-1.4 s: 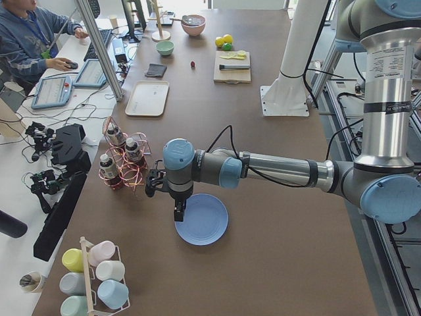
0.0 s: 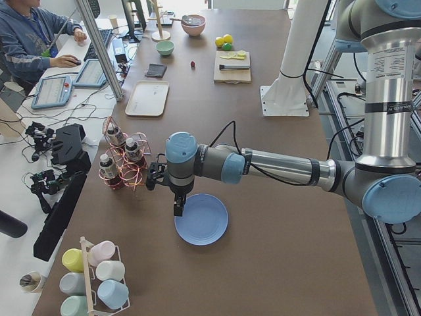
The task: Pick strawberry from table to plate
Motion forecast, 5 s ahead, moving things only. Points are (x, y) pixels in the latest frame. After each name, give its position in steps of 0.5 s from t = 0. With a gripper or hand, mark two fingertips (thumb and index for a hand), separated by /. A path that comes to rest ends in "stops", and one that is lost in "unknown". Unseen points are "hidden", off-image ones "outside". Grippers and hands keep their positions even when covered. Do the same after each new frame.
blue plate: (201, 219) (201, 219) (201, 219) (201, 219) (201, 219) (201, 219) (202, 218) (204, 216) (198, 193) (185, 158) (186, 131)
left gripper: (178, 216)/(179, 211) (170, 212)/(172, 208) (163, 208)/(166, 204) (164, 214)/(166, 210) (173, 231)/(176, 227) (183, 248)/(186, 243) (190, 259)/(192, 254) (191, 255)/(194, 252) (186, 231)/(187, 228) (175, 193)/(177, 191) (177, 158)/(178, 156)
human hand on the right: (78, 40)/(84, 42) (81, 38)/(86, 39) (83, 37)/(89, 36) (86, 36)/(92, 35) (90, 36)/(97, 35) (93, 36)/(103, 35) (96, 35)/(106, 35) (96, 35)/(105, 34) (92, 35)/(100, 34) (85, 36)/(91, 35) (83, 37)/(88, 37)

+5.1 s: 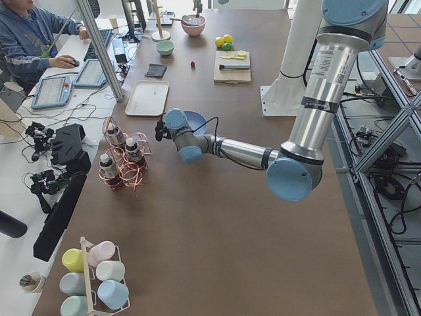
blue plate: (187, 125) (192, 115) (197, 105) (201, 97) stops
left gripper: (178, 151)/(179, 148) (183, 138)/(184, 135) (189, 124)/(190, 122) (192, 116)/(193, 113) (181, 134)/(183, 131) (170, 153)/(172, 149) (166, 185)/(166, 181) (166, 206)/(164, 201) (168, 212)/(166, 207) (170, 217)/(169, 212) (172, 221)/(171, 216)
right gripper: (197, 18)/(198, 16) (197, 18)/(198, 16) (197, 18)/(198, 16) (197, 20)/(198, 18) (194, 31)/(195, 29) (192, 42)/(192, 40) (191, 53)/(192, 51) (191, 60)/(192, 58) (192, 63)/(192, 60) (192, 66)/(192, 63) (193, 67)/(193, 65)
human hand on the left: (69, 59)/(76, 61) (60, 53)/(66, 56) (51, 48)/(55, 52) (42, 43)/(46, 47) (39, 35)/(44, 39) (35, 28)/(42, 31) (36, 28)/(41, 33) stops
human hand on the right: (82, 38)/(87, 38) (72, 35)/(76, 37) (61, 32)/(64, 36) (51, 29)/(53, 33) (43, 24)/(43, 23) (35, 18)/(34, 12) (36, 17)/(34, 11) stops

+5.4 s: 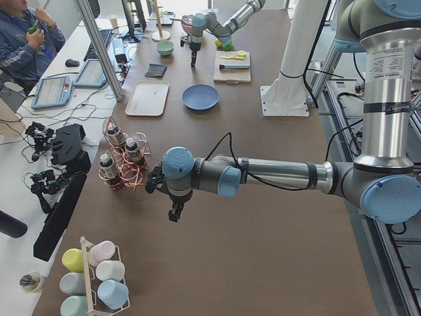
red strawberry: (193, 65) (189, 66) (190, 73) (193, 82) (197, 92) (199, 97) stops
left gripper: (174, 222)/(172, 217) (174, 222)/(172, 218) (174, 223)/(173, 218) (175, 223)/(174, 219) (176, 224)/(175, 219) (177, 225)/(176, 220) (179, 227)/(178, 222) (181, 229)/(180, 224) stops
right gripper: (193, 67)/(193, 65) (189, 69)/(189, 66) (189, 75)/(190, 72) (193, 84)/(193, 82) (196, 94)/(197, 92) (195, 94)/(196, 91) (189, 82)/(190, 80) (184, 71)/(184, 68) (180, 63)/(180, 61) outside outside
human hand on the left: (39, 30)/(43, 32) (39, 31)/(43, 33) (39, 32)/(44, 35) (40, 34)/(45, 36) (41, 35)/(46, 38) (42, 36)/(46, 39) stops

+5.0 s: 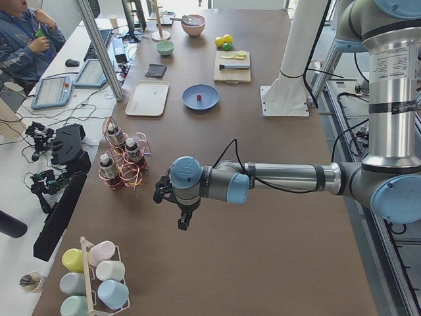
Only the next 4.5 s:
human hand on the right: (36, 17)/(33, 12) (34, 17)/(31, 12) (33, 17)/(29, 12) (31, 17)/(27, 12) (29, 18)/(24, 11) stops

